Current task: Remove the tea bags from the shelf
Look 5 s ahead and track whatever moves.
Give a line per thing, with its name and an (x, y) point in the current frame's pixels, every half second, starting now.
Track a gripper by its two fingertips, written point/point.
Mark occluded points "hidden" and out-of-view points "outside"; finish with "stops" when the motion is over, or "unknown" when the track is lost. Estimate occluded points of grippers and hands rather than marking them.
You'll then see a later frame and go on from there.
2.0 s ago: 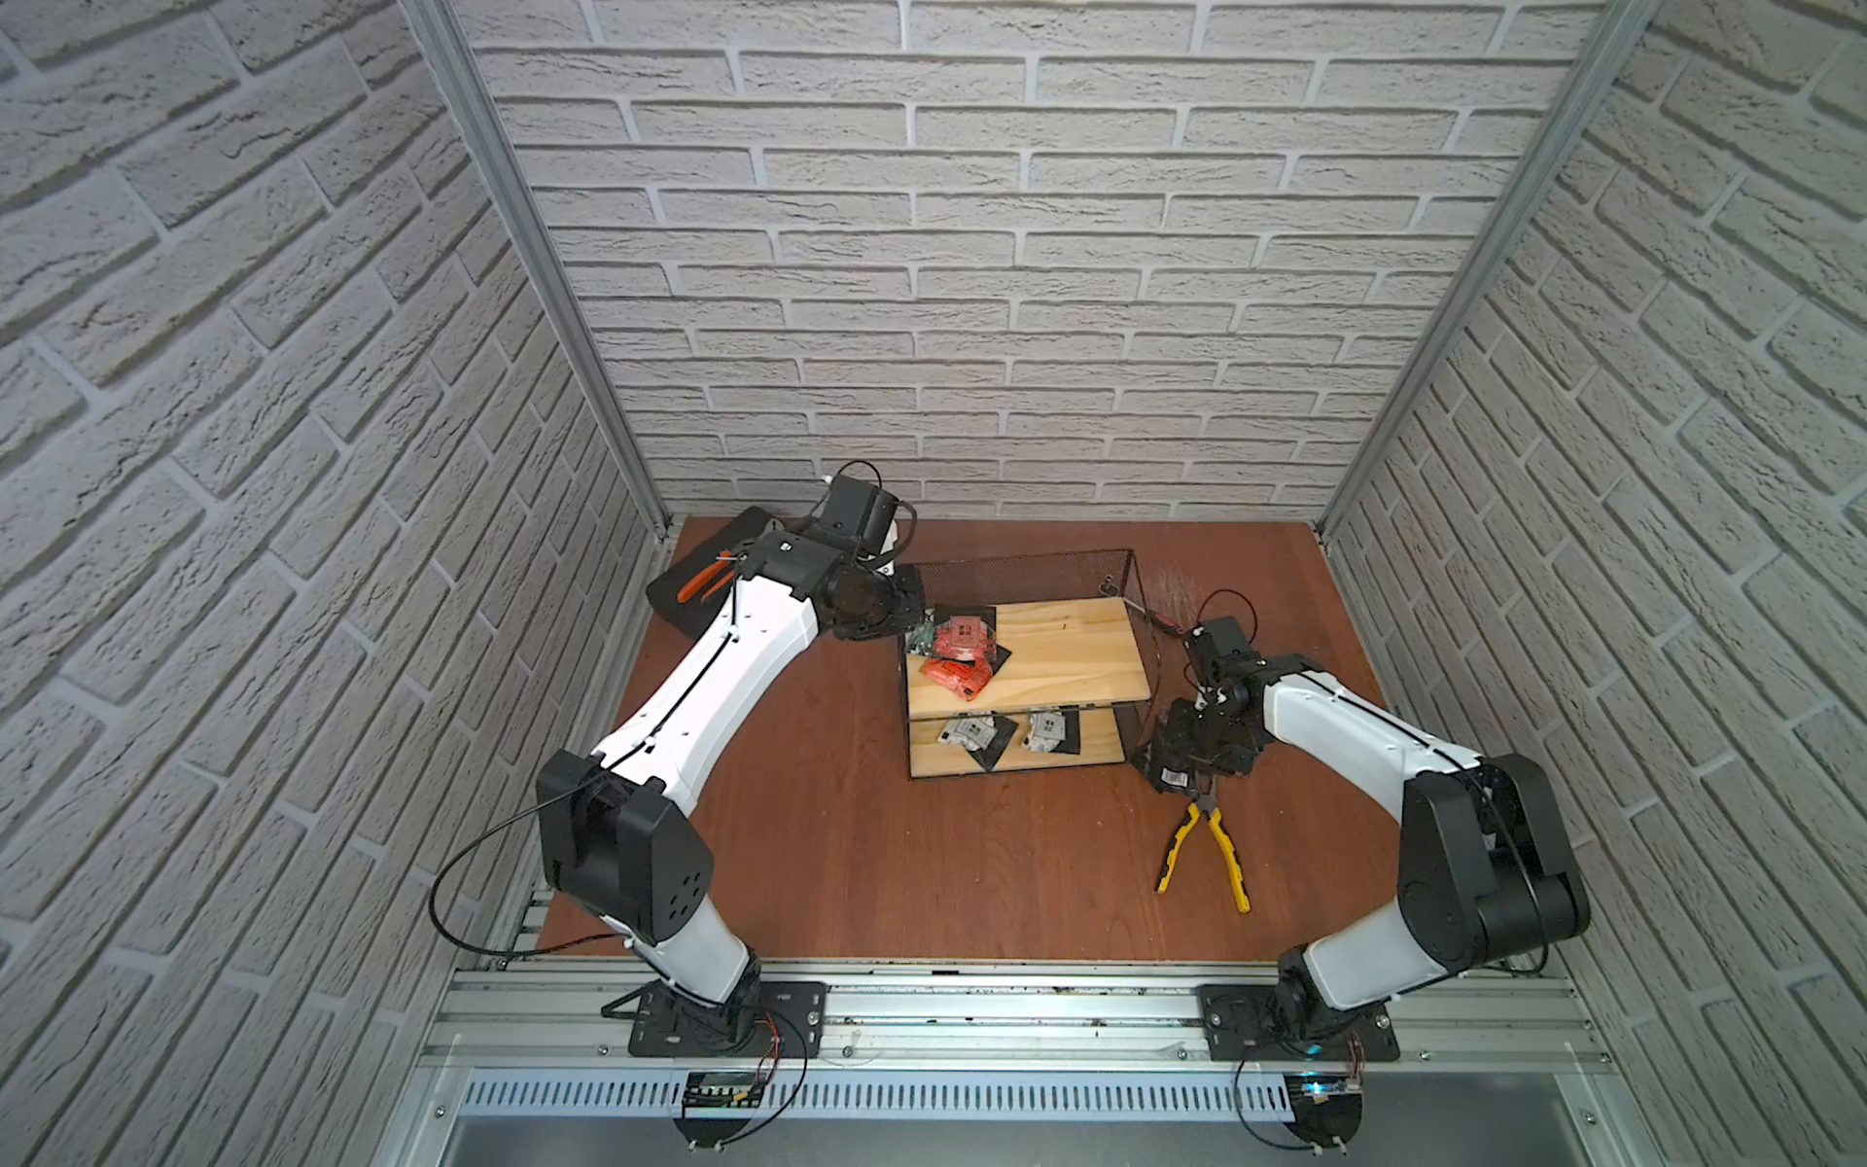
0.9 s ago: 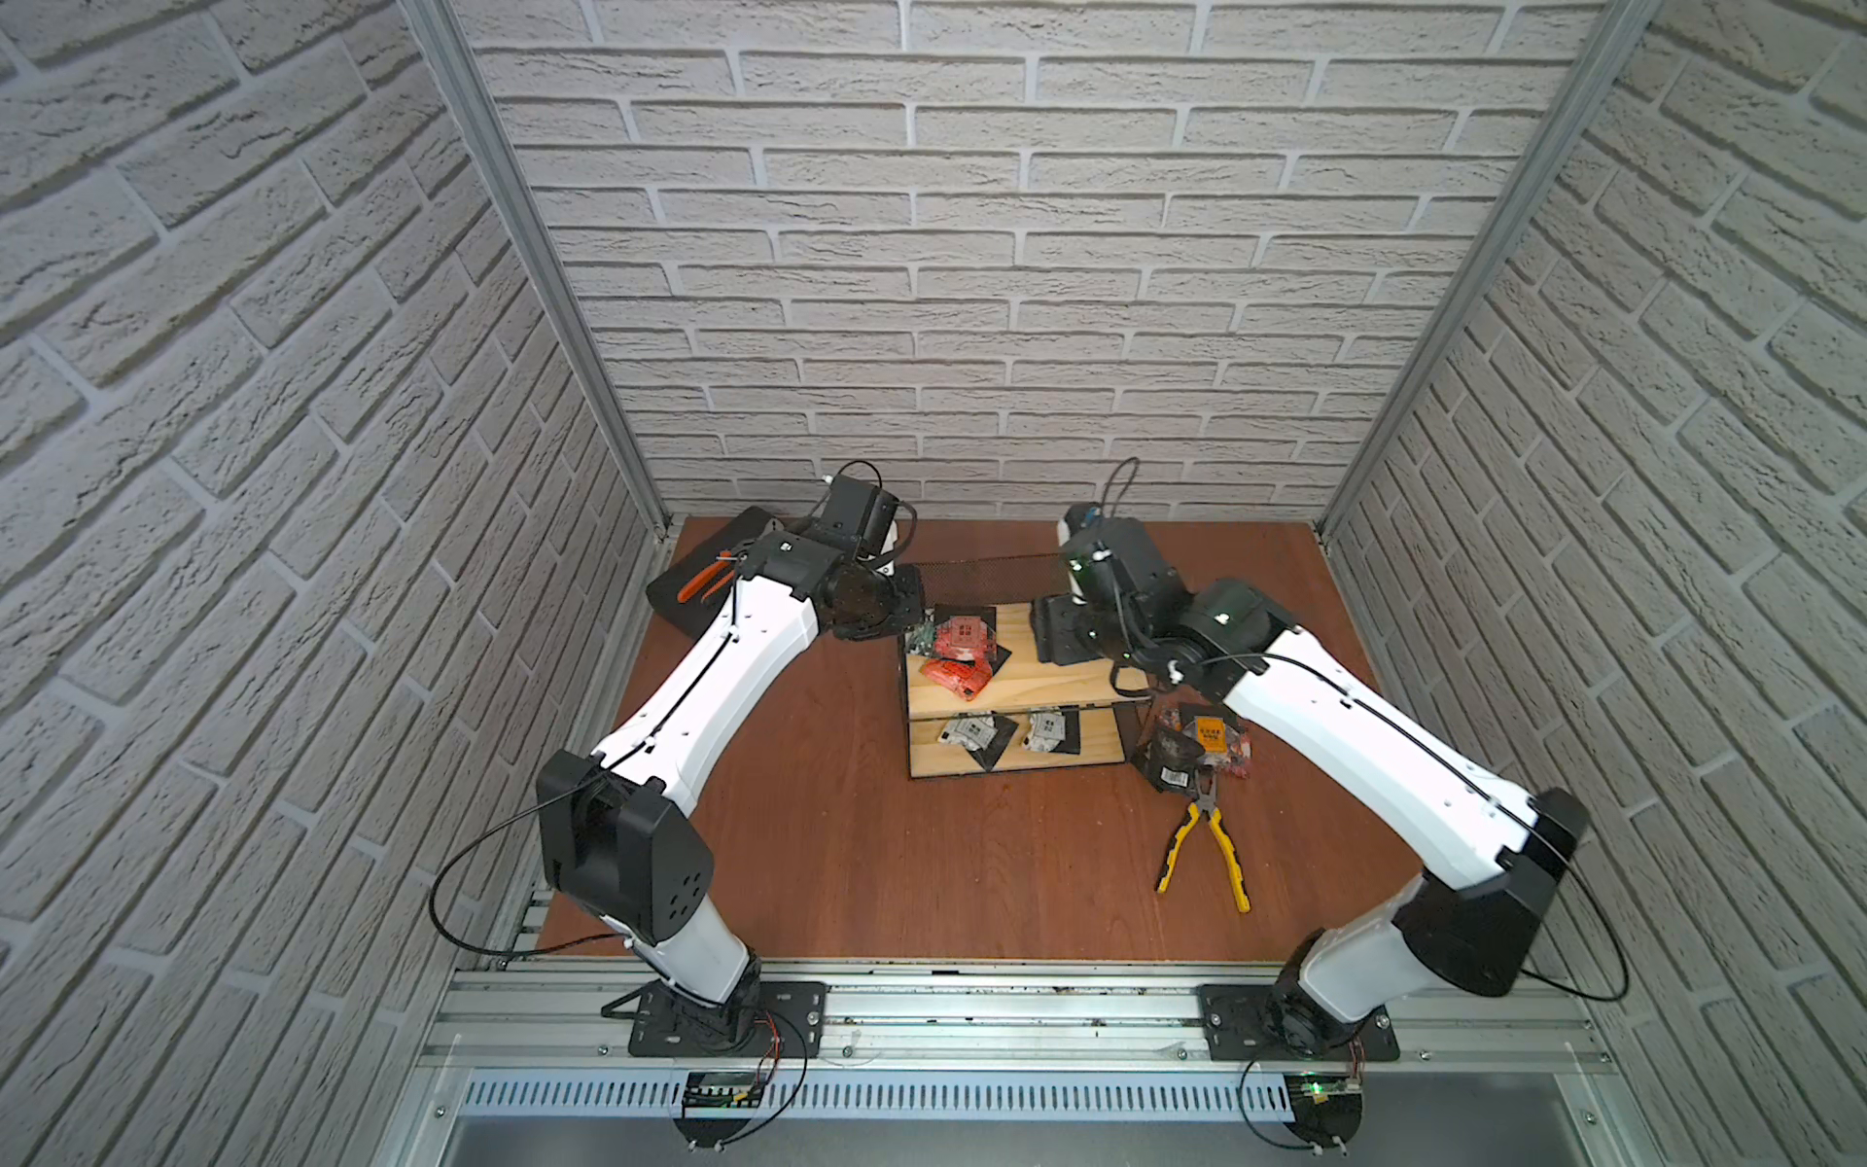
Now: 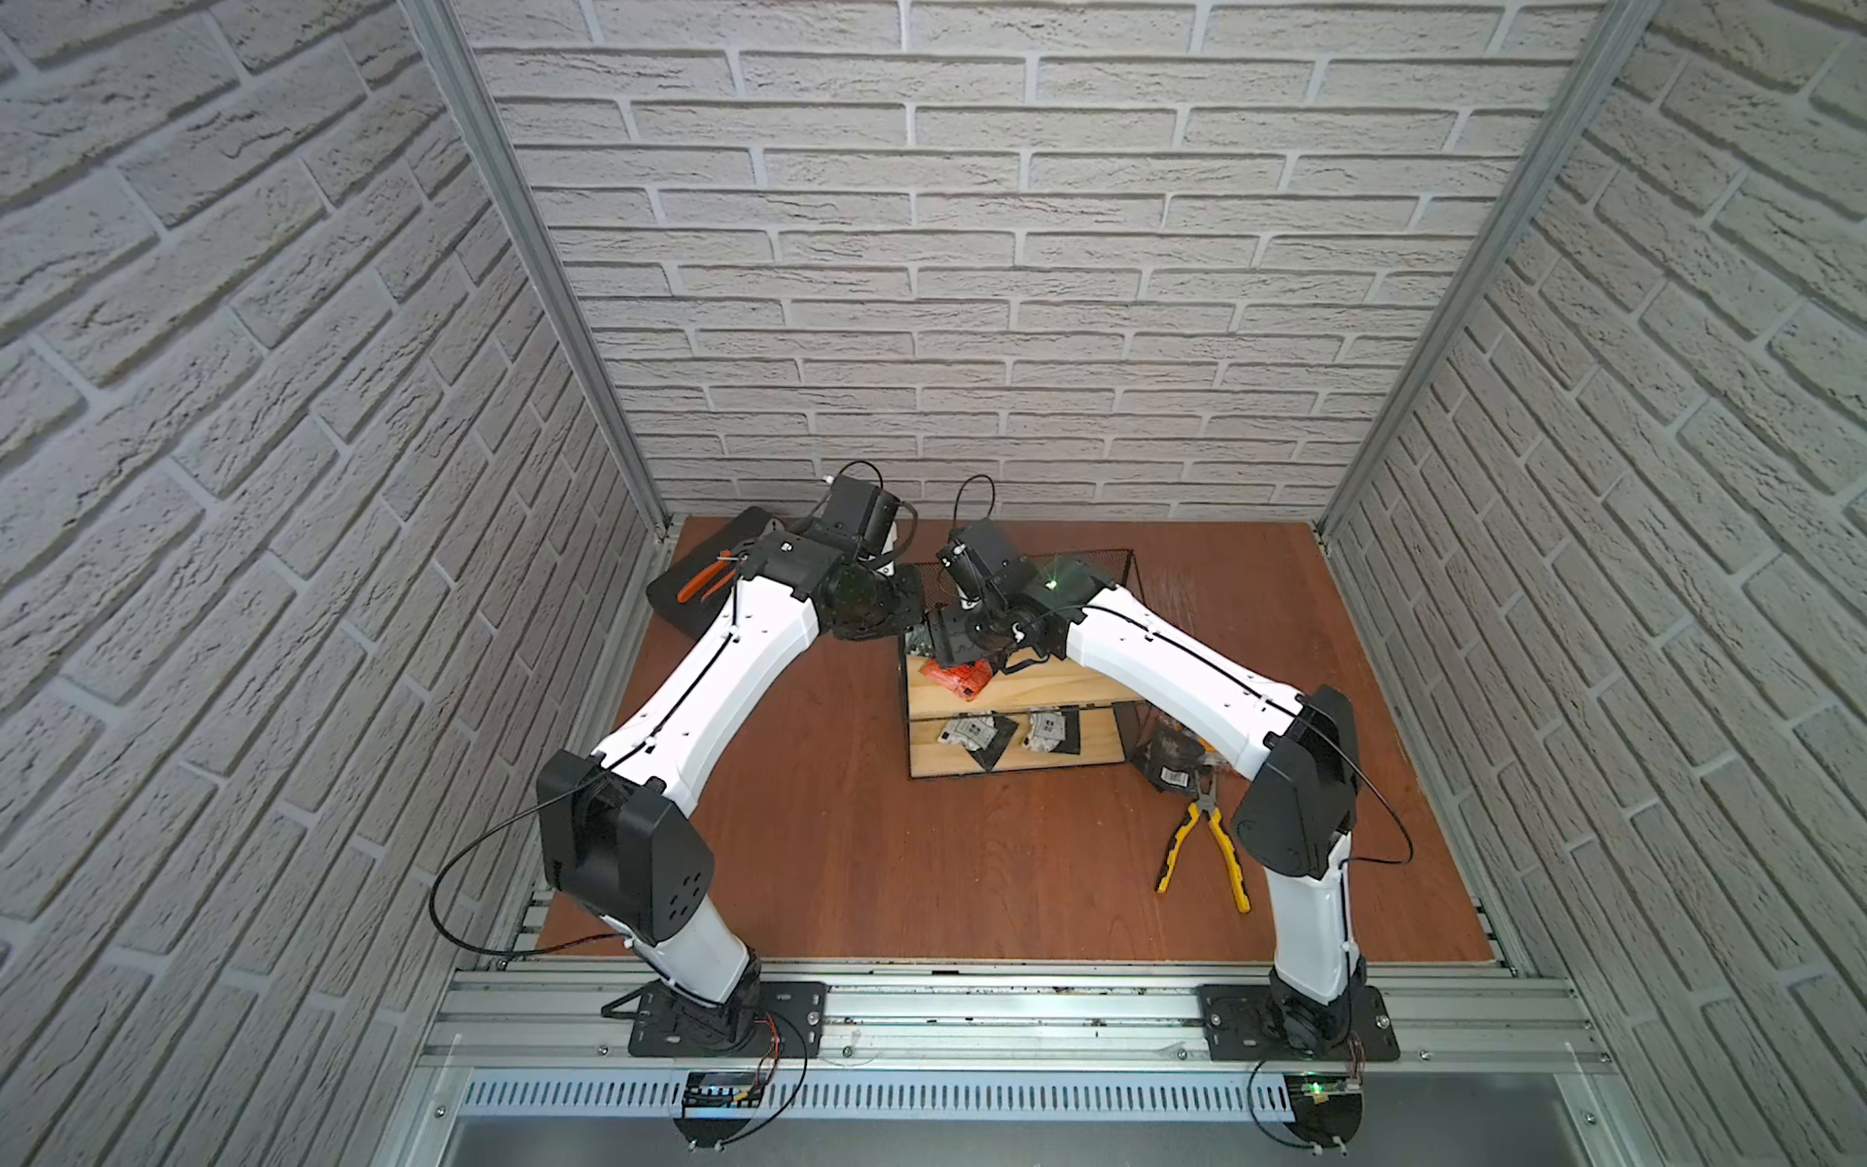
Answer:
pale red tea bag: hidden hidden hidden (1015, 557) hidden (1202, 742) (1164, 759) stops
right gripper: (936, 627)/(948, 654) (952, 625)/(960, 642) (971, 618)/(976, 628) (1010, 585)/(1015, 592) (1138, 615)/(1144, 623) (1197, 730)/(1203, 739) (1165, 737)/(1180, 755) (1142, 671)/(1153, 697) (1060, 622)/(1072, 654) (951, 636)/(965, 665) (945, 641)/(961, 667)

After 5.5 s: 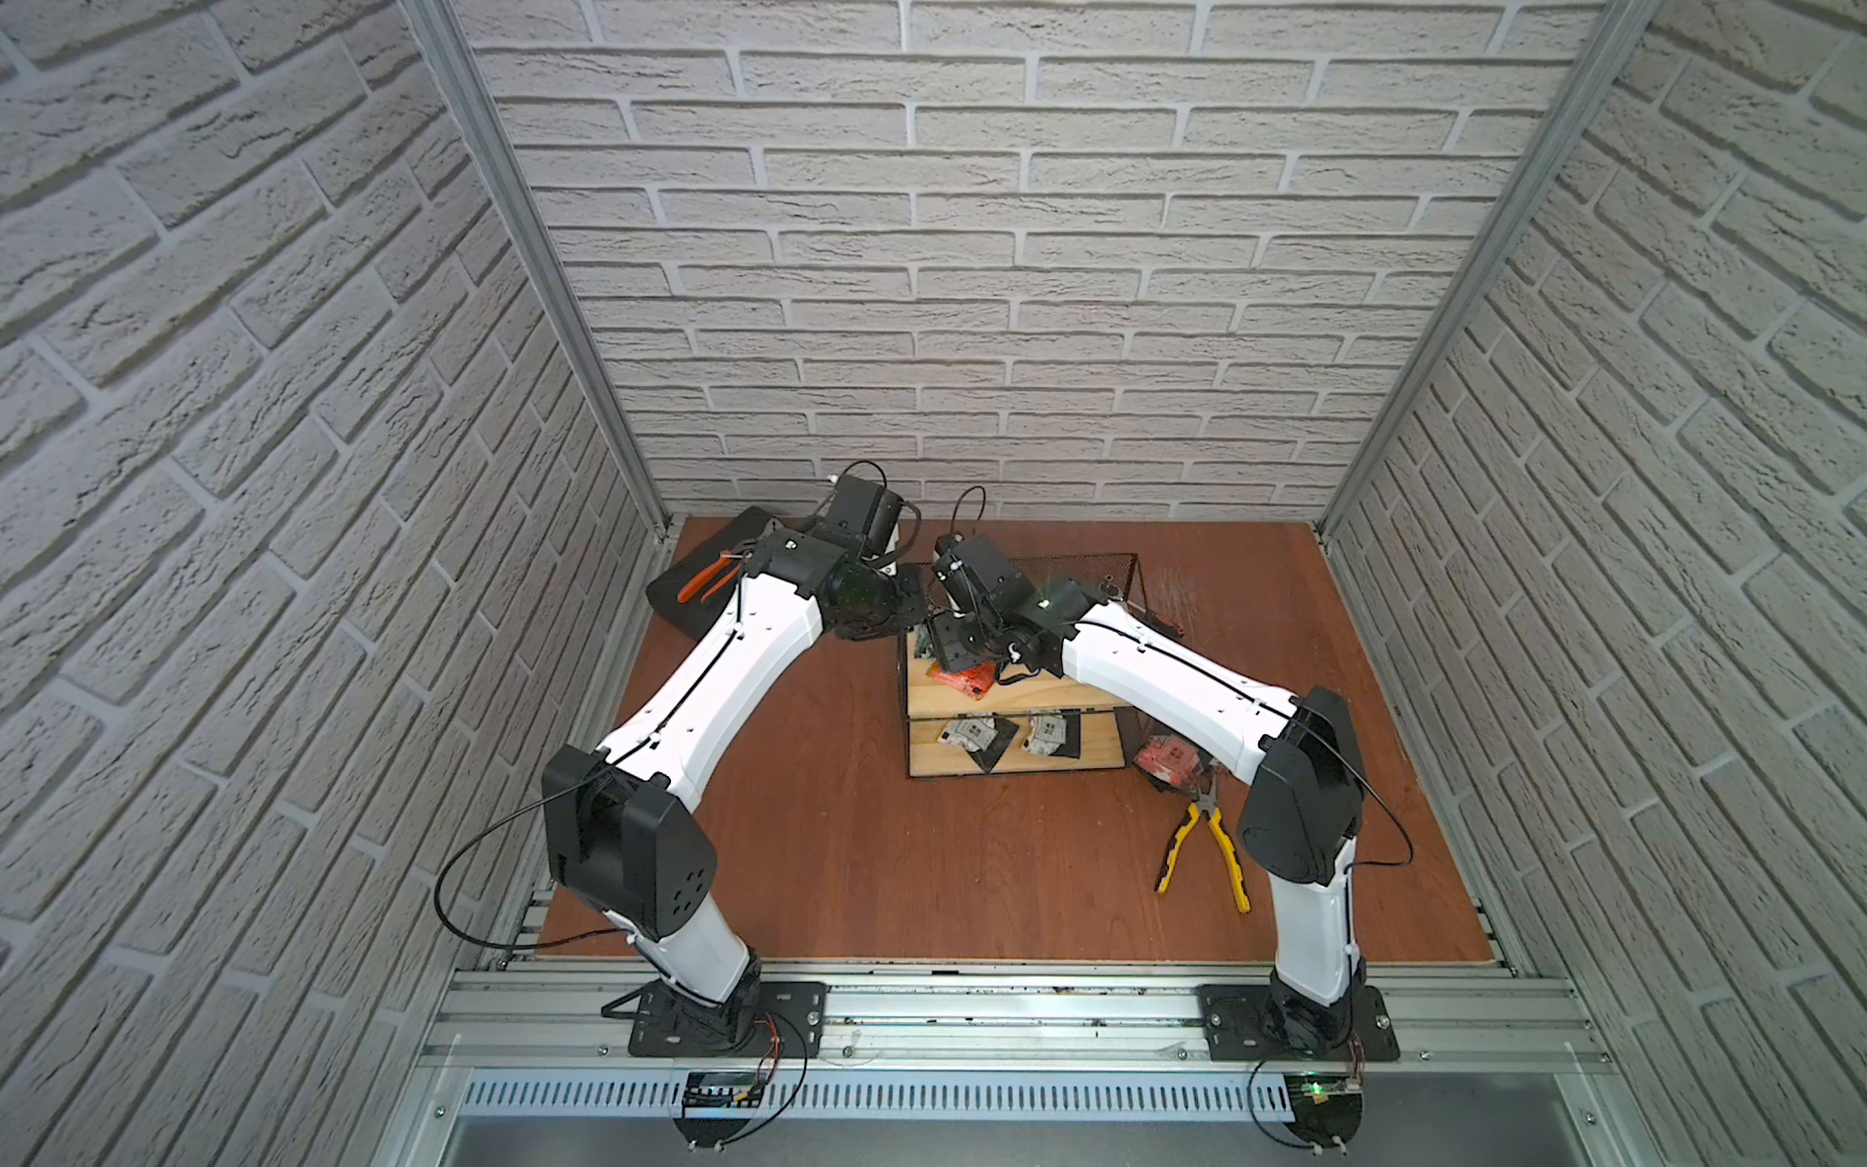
bright red tea bag: (969, 671) (971, 671) (979, 674) (986, 677) (984, 675) (981, 669) (1000, 677) (1041, 662) (1074, 621) hidden (1187, 731)
right gripper: (939, 645)/(957, 668) (948, 645)/(963, 665) (969, 646)/(982, 670) (982, 653)/(995, 679) (968, 673)/(985, 696) (978, 672)/(987, 683) (996, 677)/(1005, 686) (1040, 662)/(1048, 671) (1120, 648)/(1126, 656) (1212, 707)/(1219, 716) (1190, 716)/(1201, 730)

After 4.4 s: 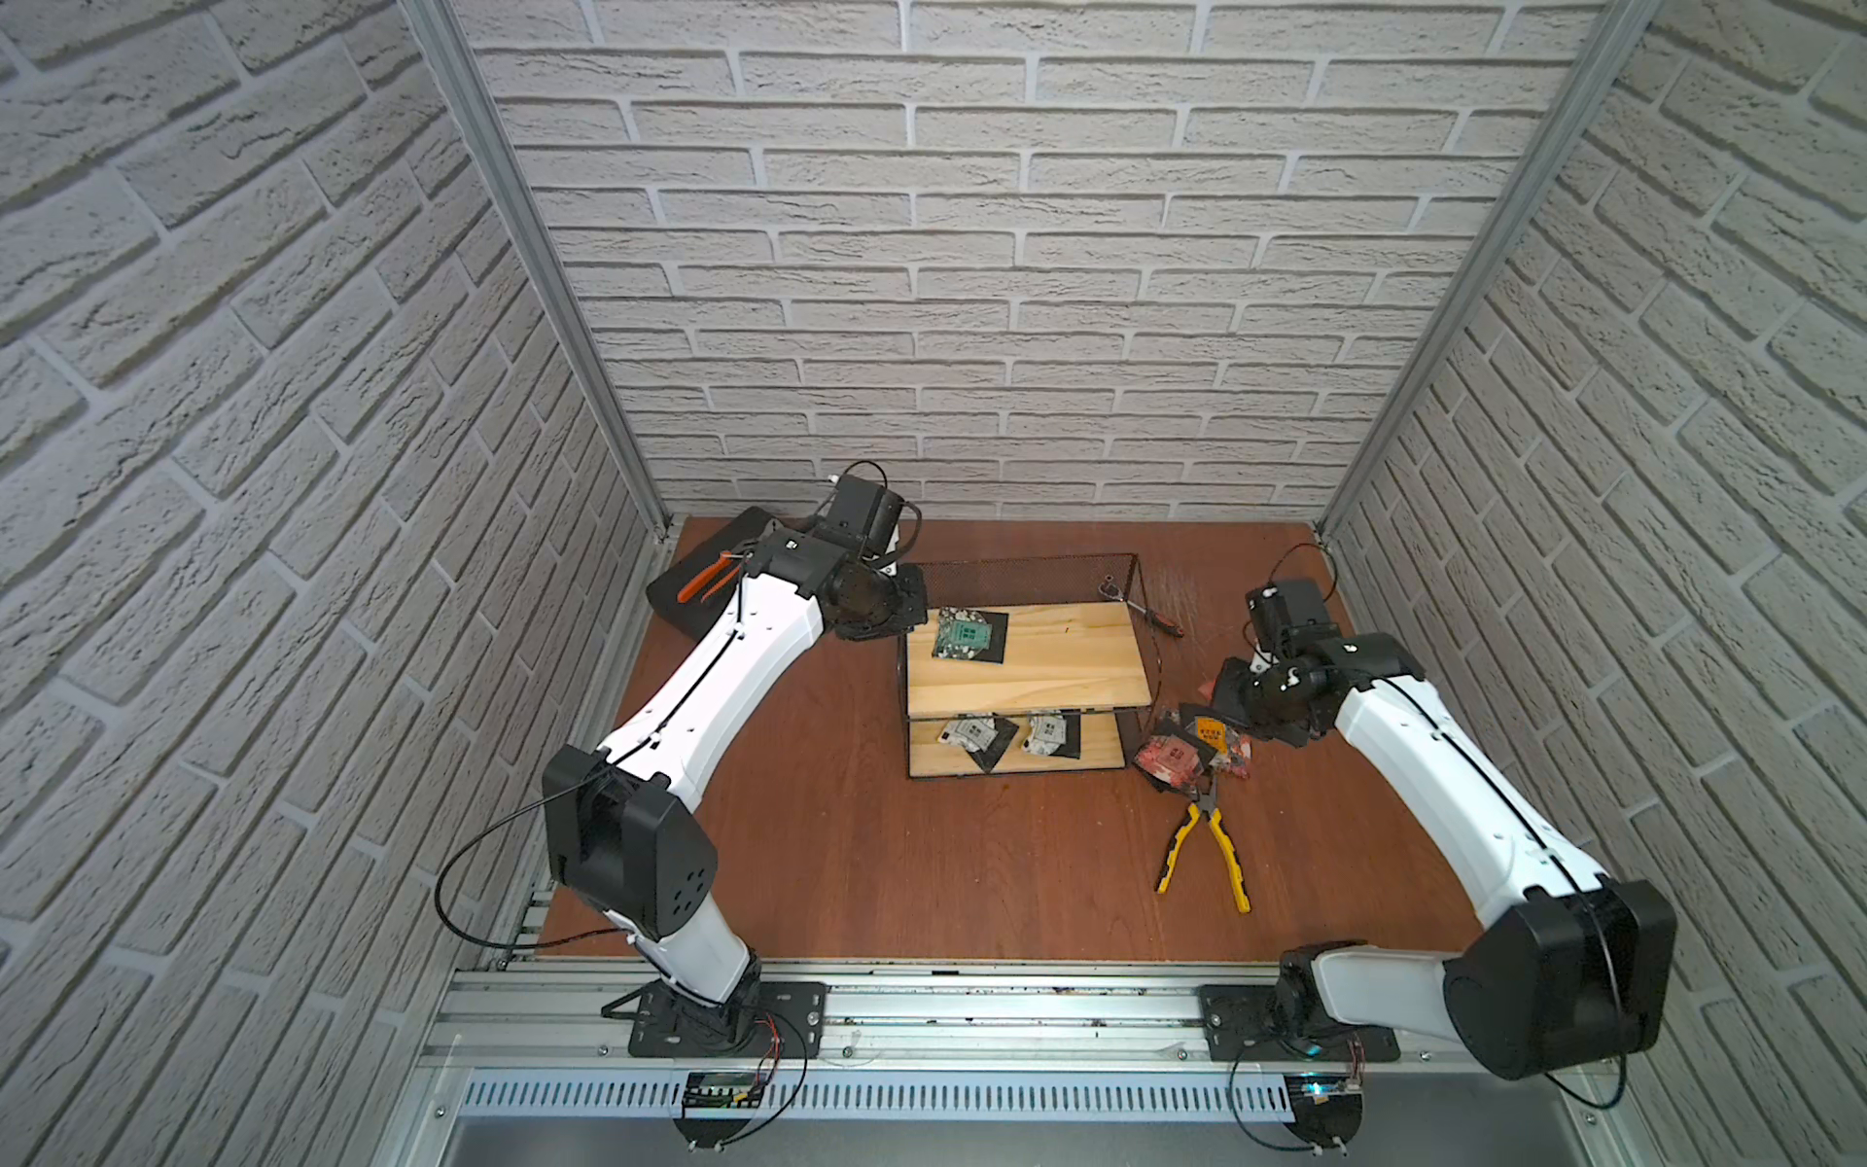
right gripper: (1219, 700)/(1225, 709) (1190, 719)/(1201, 731) (1182, 697)/(1196, 718) (1062, 607)/(1071, 639) (1020, 615)/(1030, 646) (979, 622)/(990, 652) (951, 627)/(963, 654) (954, 626)/(965, 652) (942, 626)/(953, 655) (942, 627)/(951, 650) (961, 624)/(967, 635)

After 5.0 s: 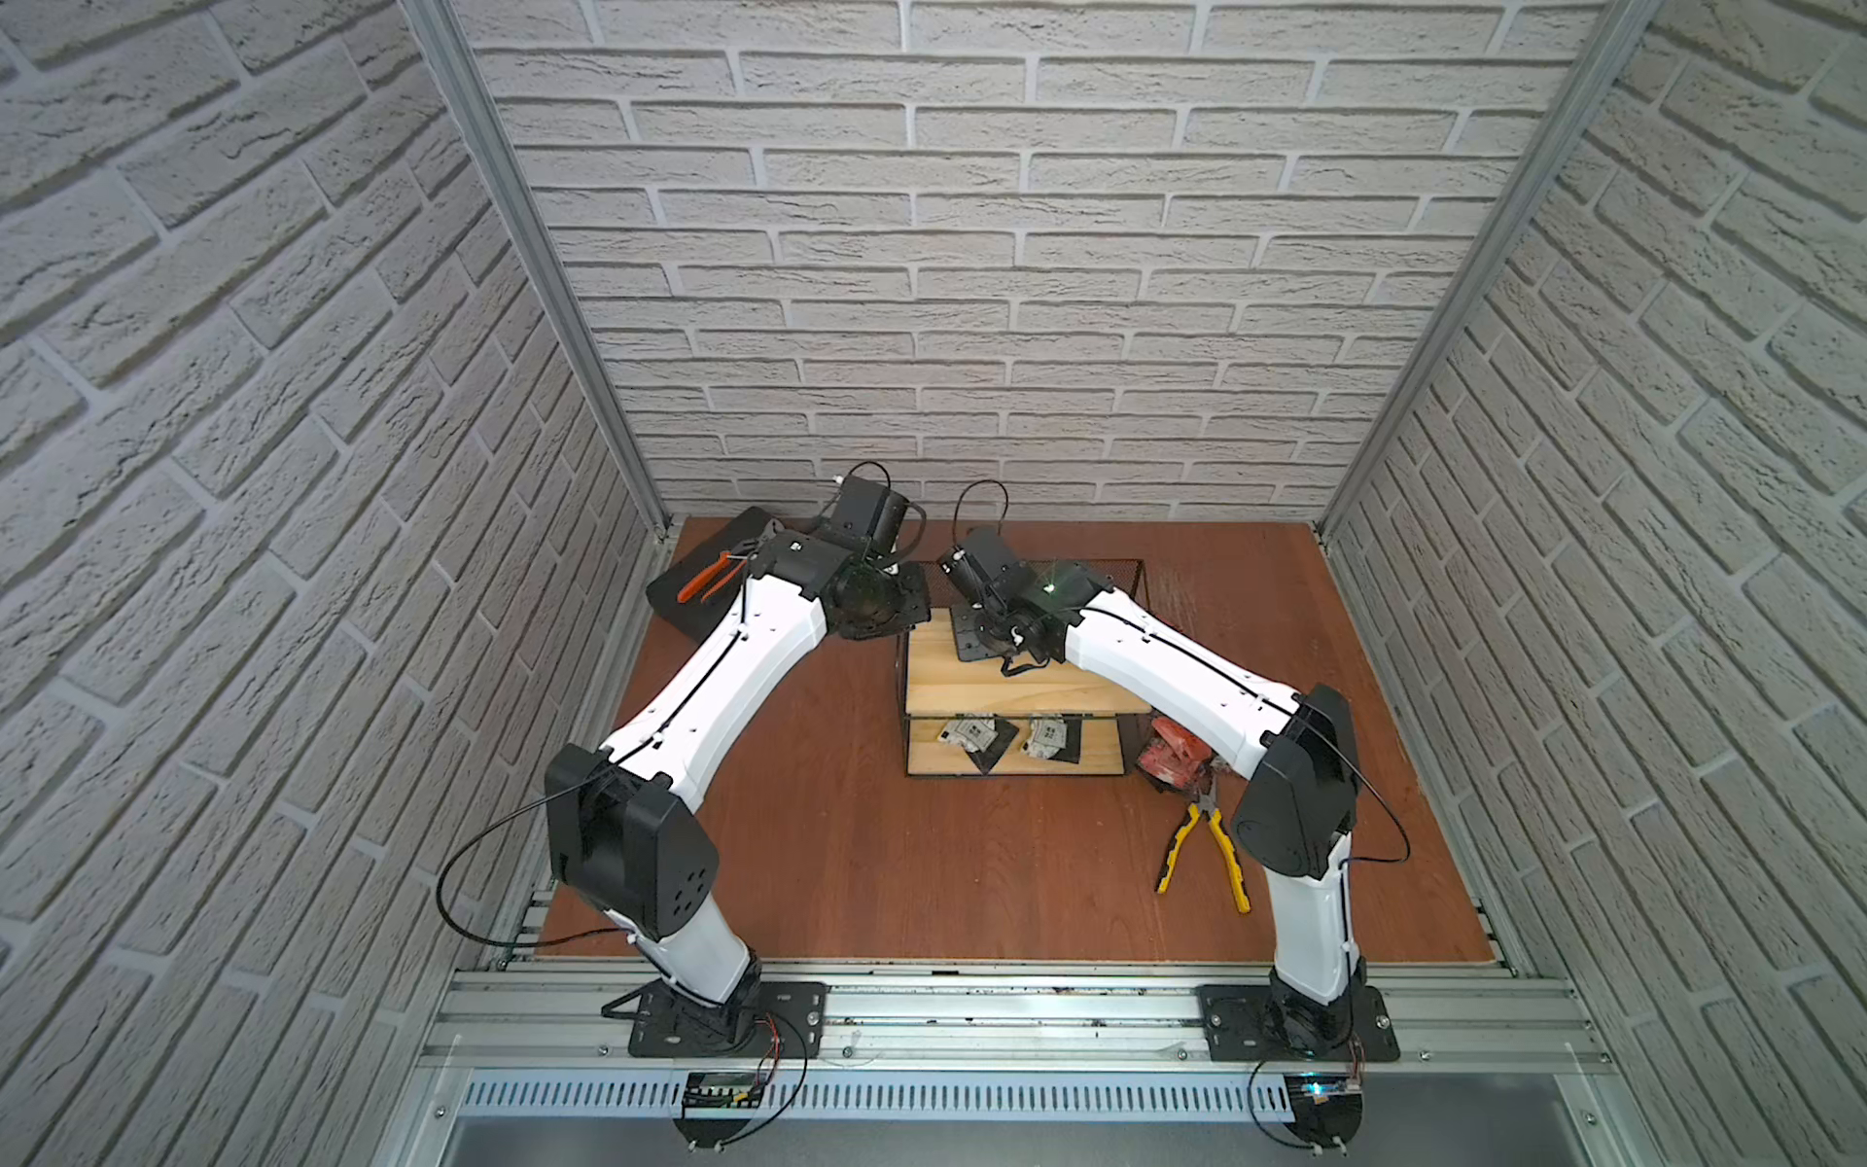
green tea bag: hidden (1024, 557) hidden hidden (1181, 747) stops
right gripper: (957, 627)/(963, 639) (1024, 575)/(1030, 581) (1225, 621)/(1231, 630) (1190, 732)/(1196, 741) (1172, 732)/(1184, 748) (1129, 751)/(1146, 764) (1081, 774)/(1099, 779) (1033, 798)/(1051, 794) (1015, 787)/(1034, 780) (1003, 769)/(1024, 759) (992, 750)/(1015, 738)

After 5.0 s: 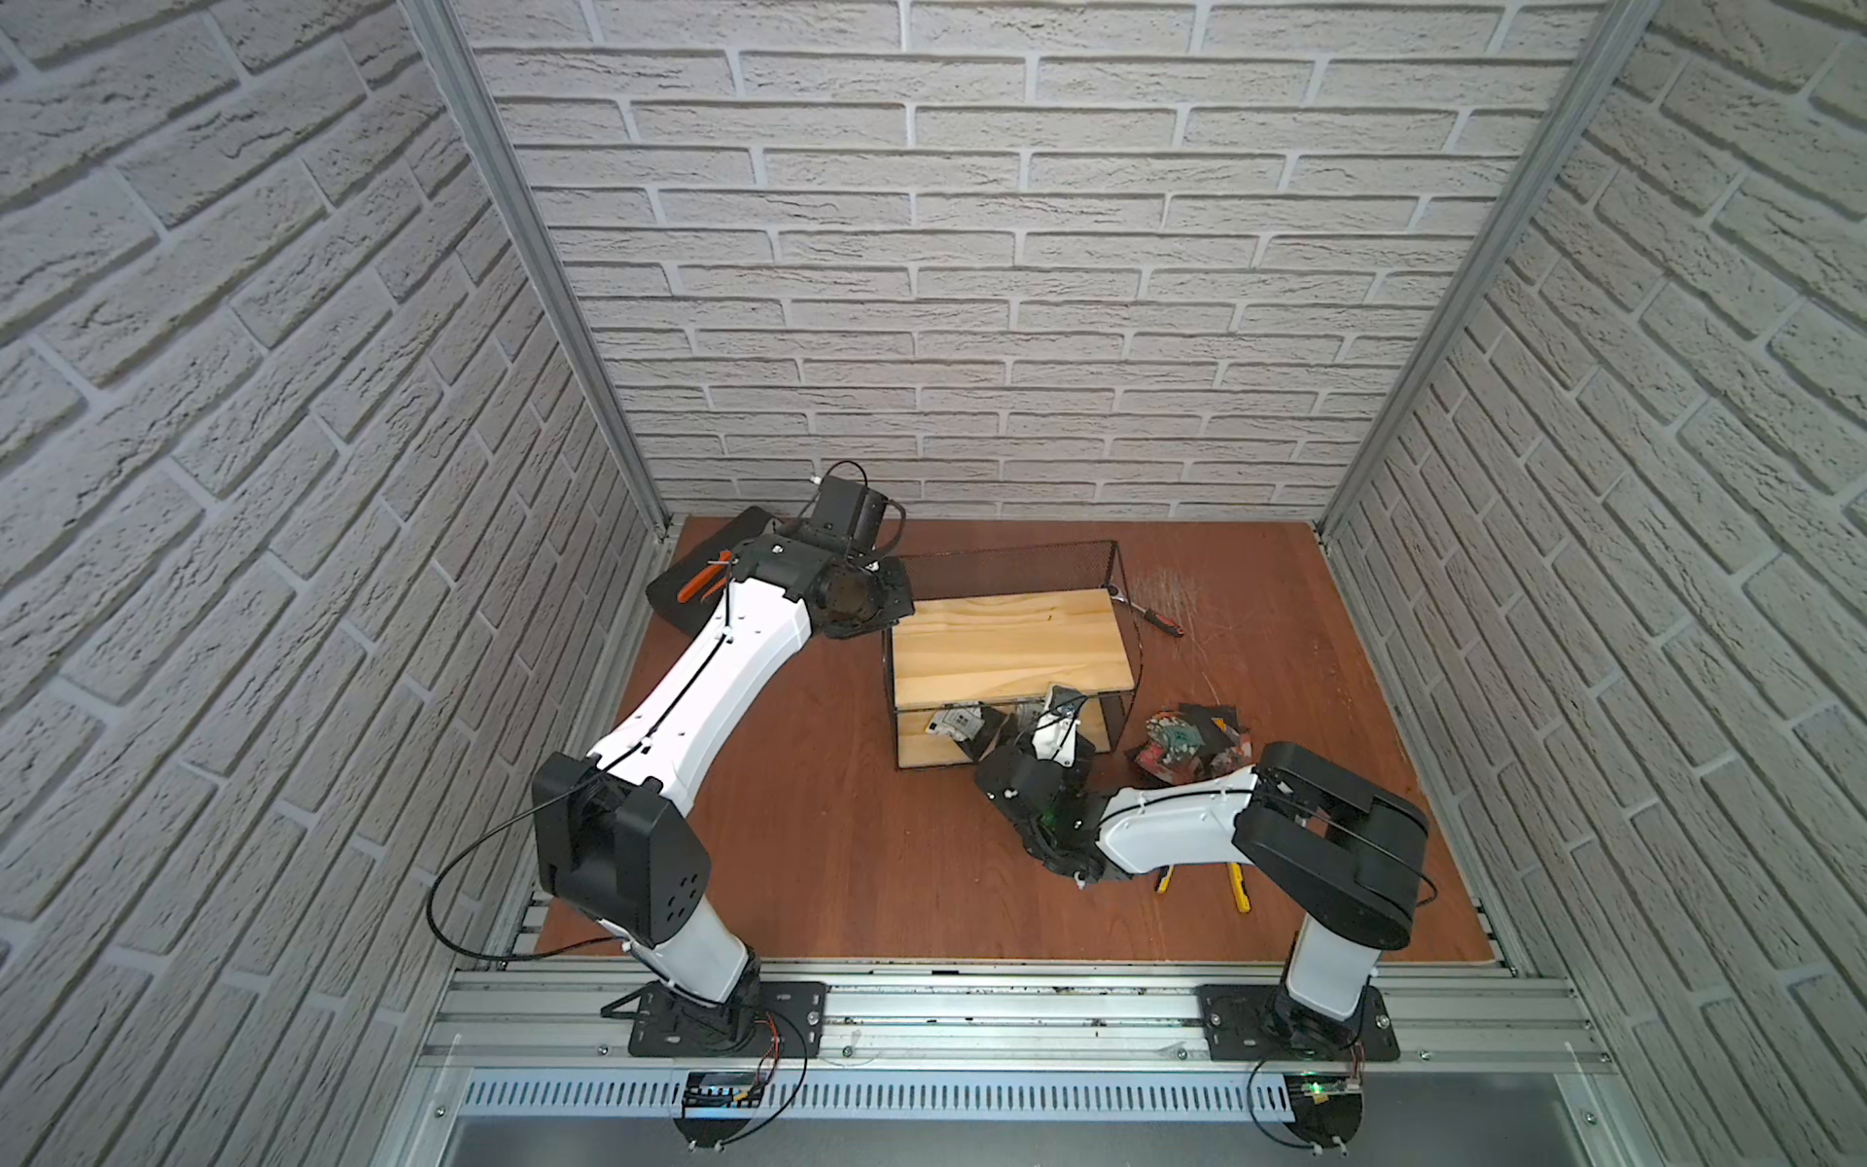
right gripper: (992, 750)/(1015, 738) (997, 756)/(1020, 743) (1017, 767)/(1040, 752) (1038, 760)/(1061, 748) (1031, 742)/(1055, 735) (1032, 722)/(1055, 716) (1035, 721)/(1058, 712) (1030, 716)/(1054, 707) (1037, 710)/(1058, 701) (1035, 699)/(1055, 690) (1025, 688)/(1046, 679)

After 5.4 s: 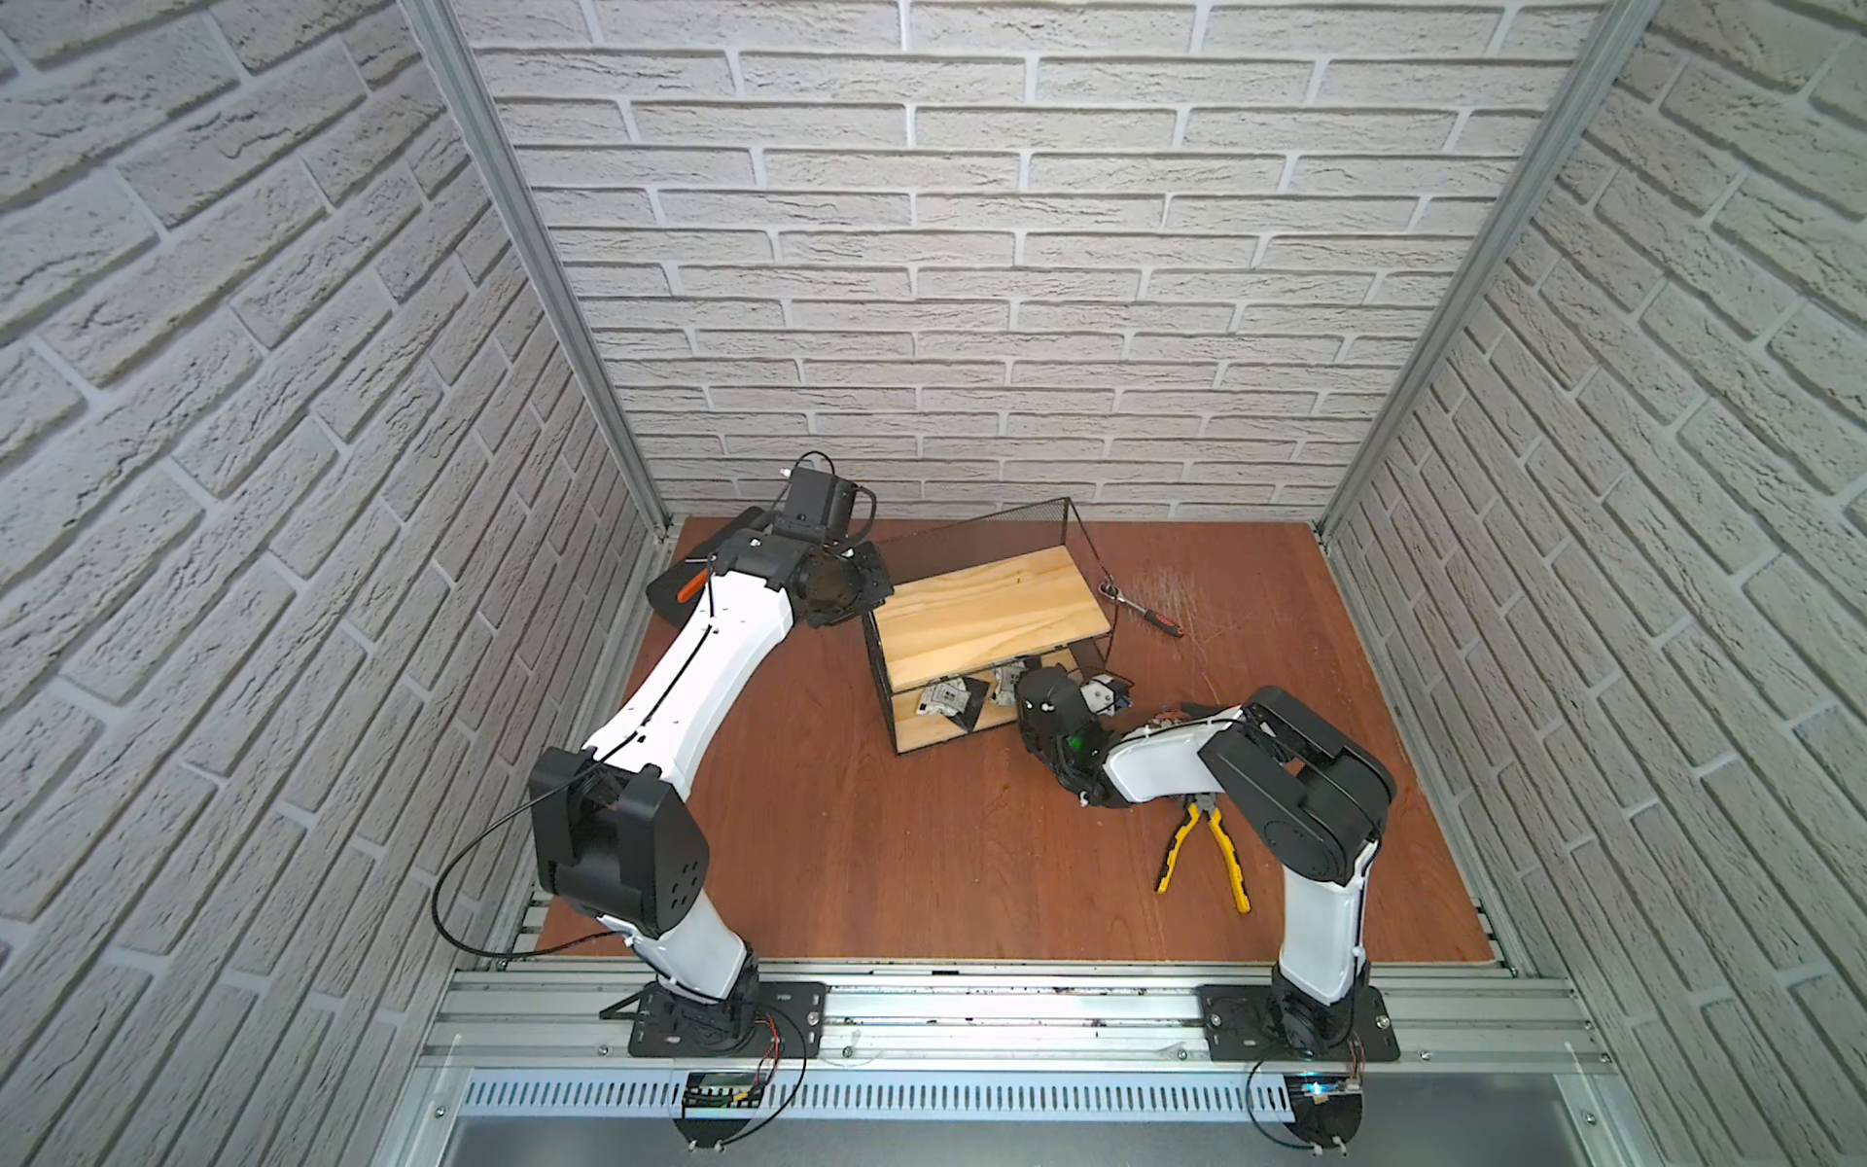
black and white tea bag: (1012, 686) (1015, 691) (1018, 694) (1018, 694) (1020, 696) (1022, 729) (1024, 783) (1026, 836) (1027, 858) stops
right gripper: (1015, 680)/(1036, 671) (1021, 691)/(1039, 683) (1041, 691)/(1062, 680) (1031, 708)/(1048, 699) (1032, 705)/(1043, 698) (1036, 727)/(1045, 725) (1040, 767)/(1052, 772) (1045, 807)/(1059, 819) (1015, 781)/(1032, 786) (968, 721)/(989, 711) (957, 697)/(977, 686)

